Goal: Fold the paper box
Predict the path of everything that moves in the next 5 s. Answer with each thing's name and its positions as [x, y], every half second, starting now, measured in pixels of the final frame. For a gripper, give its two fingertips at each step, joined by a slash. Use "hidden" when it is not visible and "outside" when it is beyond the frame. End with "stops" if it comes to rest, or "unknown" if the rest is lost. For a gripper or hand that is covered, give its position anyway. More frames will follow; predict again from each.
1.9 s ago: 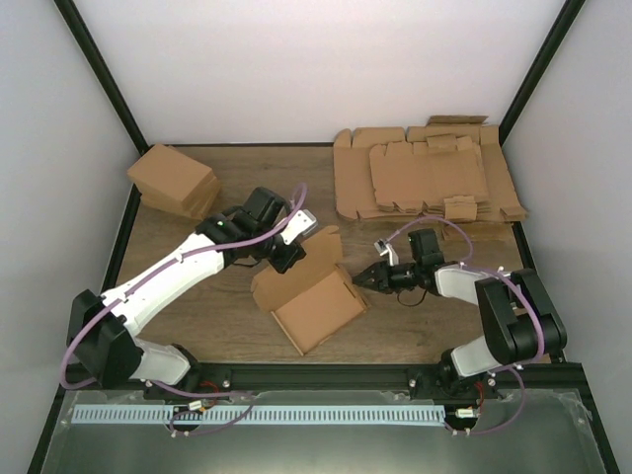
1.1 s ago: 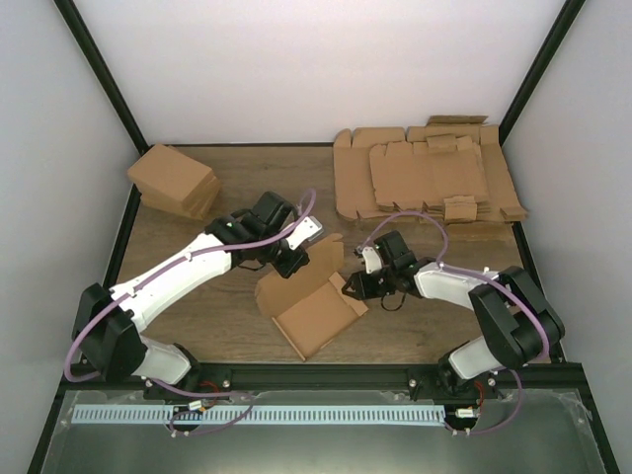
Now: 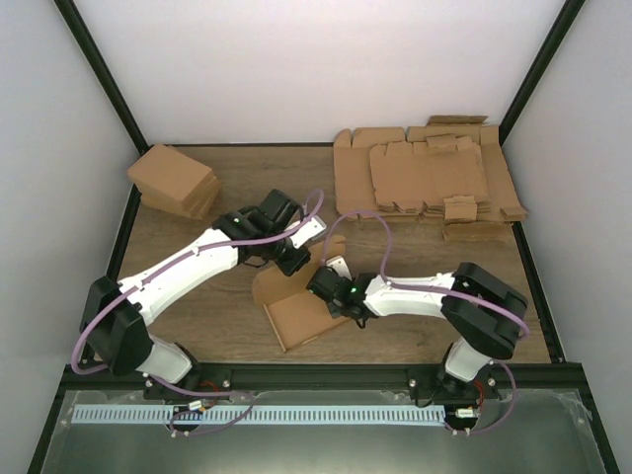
brown cardboard box: [304, 295] [304, 285] [306, 276] [306, 276] [306, 276] [312, 276] stops
robot's left gripper: [307, 258]/[307, 259] [304, 243]/[317, 258] [250, 218]/[287, 233] [232, 263]/[267, 262] [244, 261]/[265, 259] [266, 257]/[267, 257] [250, 223]/[250, 223] [236, 206]/[236, 206] [234, 206]/[235, 206] [244, 217]/[245, 217] [262, 237]/[263, 237]
robot's right gripper: [343, 293]/[344, 292] [343, 296]/[345, 295] [337, 291]/[353, 290] [325, 270]/[358, 265] [327, 252]/[357, 241] [333, 240]/[360, 230] [307, 213]/[335, 192] [267, 189]/[289, 160] [267, 198]/[288, 171] [307, 197]/[334, 178] [351, 217]/[384, 204]

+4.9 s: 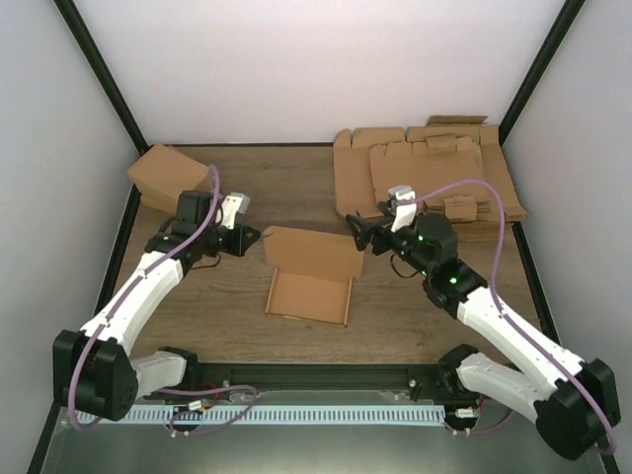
brown cardboard box: [312, 274] [312, 274] [312, 273] [314, 272] [314, 268] [311, 252] [309, 252] [309, 258] stops
robot's left gripper: [259, 234]/[259, 234] [271, 248]/[273, 249] [258, 242]/[278, 250] [271, 237]/[277, 240] [272, 237]/[273, 237] [267, 220]/[268, 220] [269, 231]/[270, 231] [266, 233]/[275, 232] [264, 241]/[275, 240] [269, 243]/[272, 243] [271, 242]/[272, 241]
robot's right gripper: [348, 216]/[380, 204] [351, 235]/[382, 223] [352, 247]/[376, 240] [355, 252]/[363, 250] [355, 240]/[356, 240] [346, 215]/[346, 215] [345, 227]/[345, 227] [345, 234]/[349, 234] [344, 242]/[353, 242] [343, 240]/[345, 240] [343, 239]/[343, 239]

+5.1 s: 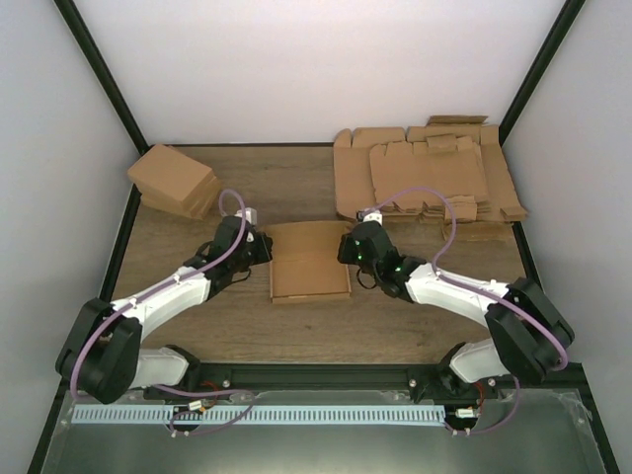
brown cardboard box: [309, 261] [309, 257] [310, 257] [311, 263] [313, 272] [316, 282] [317, 285] [316, 286] [316, 287] [320, 297] [322, 292]
robot's left gripper: [271, 241]/[272, 241] [269, 245]/[274, 244] [259, 260]/[287, 255] [250, 222]/[282, 225] [269, 233]/[293, 234] [277, 262]/[293, 261] [281, 270]/[300, 270] [296, 257]/[315, 267] [313, 260]/[323, 273] [324, 275]/[325, 279] [331, 281]/[334, 286]
robot's right gripper: [342, 238]/[343, 238] [342, 240]/[343, 240] [345, 244]/[346, 244] [345, 246]/[345, 246] [343, 250]/[344, 250] [342, 254]/[343, 254] [344, 258]/[345, 258] [347, 261]/[347, 261] [347, 262]/[347, 261] [346, 274]/[354, 272] [343, 289]/[368, 284]

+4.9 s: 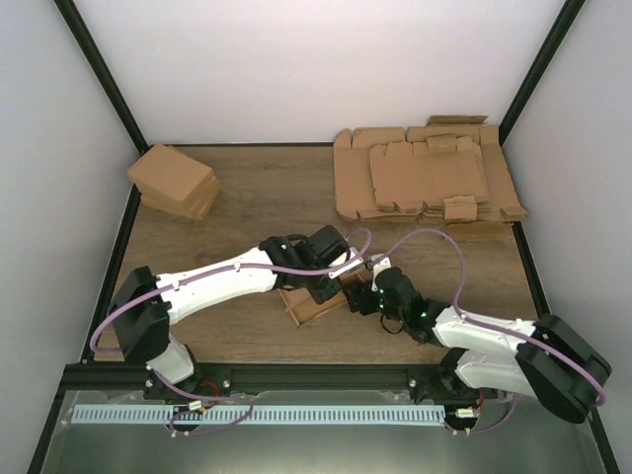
brown cardboard box: [322, 293] [320, 286] [321, 282] [319, 278] [319, 277] [318, 277] [317, 277] [317, 277] [317, 278] [318, 281] [318, 284]
robot's left gripper: [331, 281]/[334, 285] [330, 287]/[337, 295] [329, 284]/[350, 303] [296, 258]/[330, 265] [263, 291]/[283, 274] [280, 294]/[292, 279] [282, 302]/[296, 284] [285, 300]/[296, 286] [287, 300]/[291, 295] stops
robot's right gripper: [343, 289]/[366, 283] [359, 296]/[386, 300] [373, 264]/[395, 270] [361, 234]/[380, 237] [344, 241]/[357, 242] [337, 250]/[348, 250] [337, 255]/[350, 254] [336, 258]/[348, 257] [338, 258]/[346, 258] [342, 265]/[347, 264] [343, 268]/[347, 267]

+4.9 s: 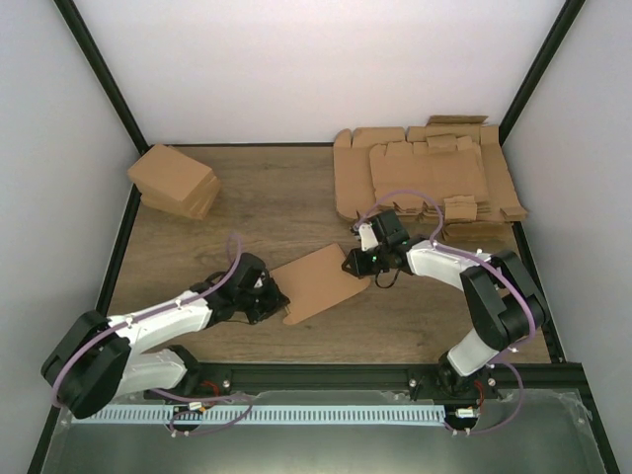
robot's left gripper: [286, 303]/[289, 300] [275, 292]/[288, 284] [284, 304]/[288, 302] [283, 296]/[288, 294] [281, 294]/[287, 292] [278, 290]/[295, 288] [283, 299]/[292, 298] [282, 300]/[292, 298] [280, 295]/[294, 286] [276, 267]/[289, 251] [269, 256]/[279, 239]
robot's right gripper: [343, 268]/[347, 268] [347, 265]/[359, 264] [349, 277]/[354, 277] [352, 278]/[359, 277] [351, 283]/[358, 283] [346, 285]/[362, 285] [347, 294]/[358, 294] [351, 295]/[361, 296] [348, 278]/[362, 284] [348, 262]/[364, 273] [354, 237]/[369, 250]

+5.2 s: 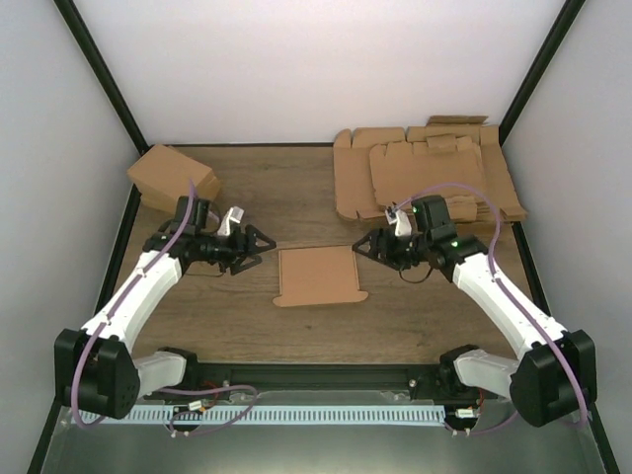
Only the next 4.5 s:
brown cardboard box: [319, 276] [319, 276] [319, 276] [317, 284] [316, 287] [325, 263] [316, 260] [306, 269] stops
robot's left gripper: [261, 259]/[275, 245] [278, 286]/[298, 293] [287, 280]/[309, 290] [288, 275]/[310, 285] [288, 277]/[310, 288] [290, 280]/[312, 290] [294, 284]/[304, 286] [279, 273]/[291, 272] [270, 278]/[280, 275] [274, 277]/[275, 277]
robot's right gripper: [354, 247]/[370, 255] [336, 253]/[354, 249] [320, 242]/[333, 238] [327, 266]/[332, 265] [329, 266]/[334, 266] [336, 259]/[338, 260] [340, 257]/[342, 258] [335, 252]/[341, 254] [333, 265]/[341, 268] [330, 265]/[339, 269]

